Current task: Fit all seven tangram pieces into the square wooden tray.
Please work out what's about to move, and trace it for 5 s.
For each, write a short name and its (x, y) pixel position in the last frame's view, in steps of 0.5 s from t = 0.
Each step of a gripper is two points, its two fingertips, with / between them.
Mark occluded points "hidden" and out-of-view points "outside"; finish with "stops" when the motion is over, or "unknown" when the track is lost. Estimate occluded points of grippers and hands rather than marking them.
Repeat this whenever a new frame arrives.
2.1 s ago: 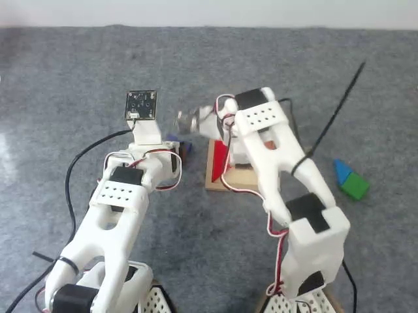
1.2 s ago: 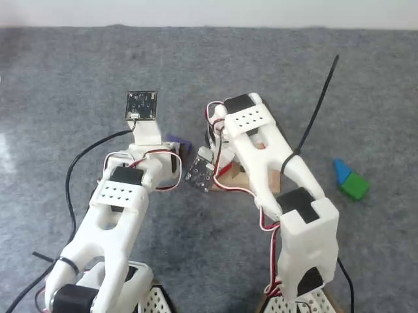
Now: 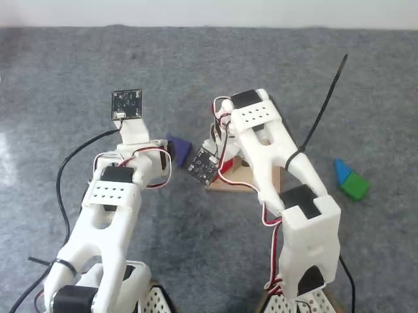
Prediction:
square wooden tray: (243, 157) (243, 157) (243, 157) (243, 157) (243, 157) (243, 157) (247, 156) (250, 154) stops
left gripper: (133, 162)/(142, 162) (133, 162)/(142, 162) (133, 162)/(142, 161) (100, 155)/(109, 153) (65, 185)/(73, 181) (68, 183)/(76, 179) stops
right gripper: (253, 161)/(243, 151) (253, 164)/(244, 154) (234, 153)/(236, 142) (236, 164)/(243, 158) (244, 171)/(250, 168) (246, 173)/(251, 170) (249, 168)/(255, 165) (253, 163)/(259, 160) (245, 174)/(251, 170) (242, 179)/(248, 175) (249, 169)/(255, 165)

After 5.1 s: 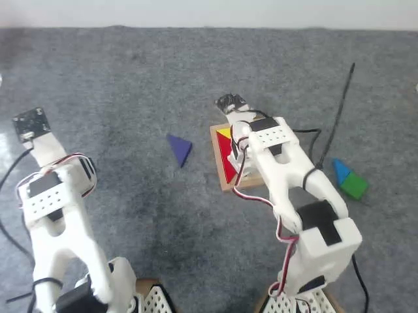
green square: (355, 186) (355, 186) (355, 186) (355, 186) (353, 185) (346, 183) (349, 180) hidden hidden hidden hidden
small blue triangle: (342, 171) (342, 171) (342, 171) (342, 171) (340, 169) (334, 168) (331, 164) hidden hidden hidden hidden
right gripper: (250, 167)/(256, 163) (284, 172)/(295, 173) (317, 177)/(334, 182) (351, 183)/(372, 192) (345, 179)/(370, 189) (336, 177)/(361, 186) (338, 175)/(361, 185) (301, 160)/(321, 158) (264, 145)/(282, 130) (258, 156)/(273, 139) (251, 167)/(264, 148)

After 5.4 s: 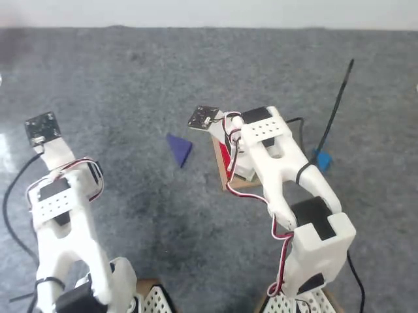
right gripper: (246, 176)/(257, 155) (247, 176)/(258, 155) (247, 176)/(258, 155) (249, 175)/(261, 153) (258, 157)/(268, 144) (264, 147)/(272, 140) (258, 156)/(265, 150) (260, 156)/(266, 151) (273, 142)/(279, 137) (271, 135)/(276, 131) (269, 128)/(275, 124)

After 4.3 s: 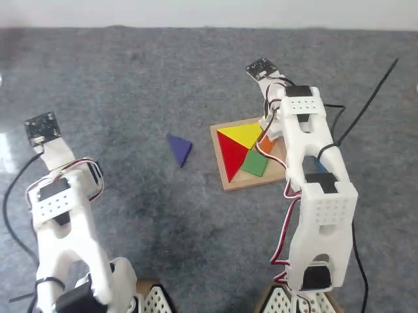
green square: (254, 164) (254, 164) (254, 164) (254, 165) (249, 170) (247, 169) (245, 168) (244, 169) (246, 169) (249, 169) (252, 168)
right gripper: (272, 137)/(278, 133) (268, 133)/(274, 129) (270, 120)/(276, 117) (261, 149)/(266, 145) (265, 148)/(270, 144) (258, 158)/(264, 154) (251, 164)/(257, 161) (241, 159)/(247, 155) (237, 157)/(243, 153) (242, 161)/(248, 157) (245, 162)/(251, 159)

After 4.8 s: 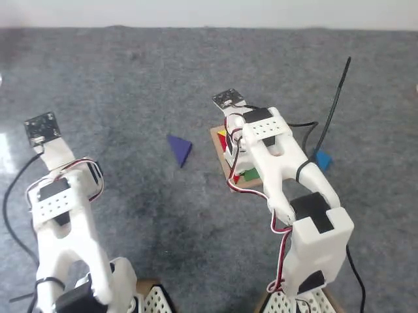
green square: (251, 169) (253, 167) (255, 166) (257, 165) (255, 168) (263, 168) (263, 162) (264, 159) (265, 158) (265, 161) (264, 163)
right gripper: (244, 163)/(250, 159) (246, 162)/(252, 158) (248, 160)/(254, 157) (250, 159)/(255, 156) (251, 160)/(257, 155) (260, 166)/(264, 156) (262, 164)/(265, 154) (263, 163)/(266, 152) (272, 147)/(277, 139) (272, 150)/(278, 144) (275, 159)/(281, 154)

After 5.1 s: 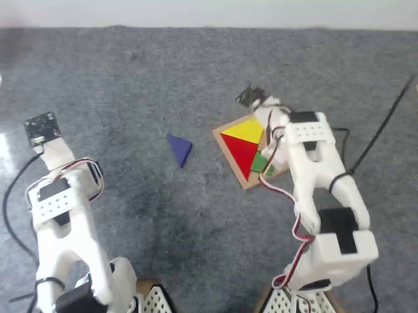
right gripper: (276, 160)/(282, 155) (272, 162)/(277, 156) (267, 163)/(273, 157) (261, 164)/(267, 158) (260, 162)/(266, 157) (266, 157)/(272, 152) (273, 152)/(279, 147) (270, 151)/(276, 147) (266, 151)/(272, 147) (275, 143)/(281, 139) (292, 137)/(298, 133)

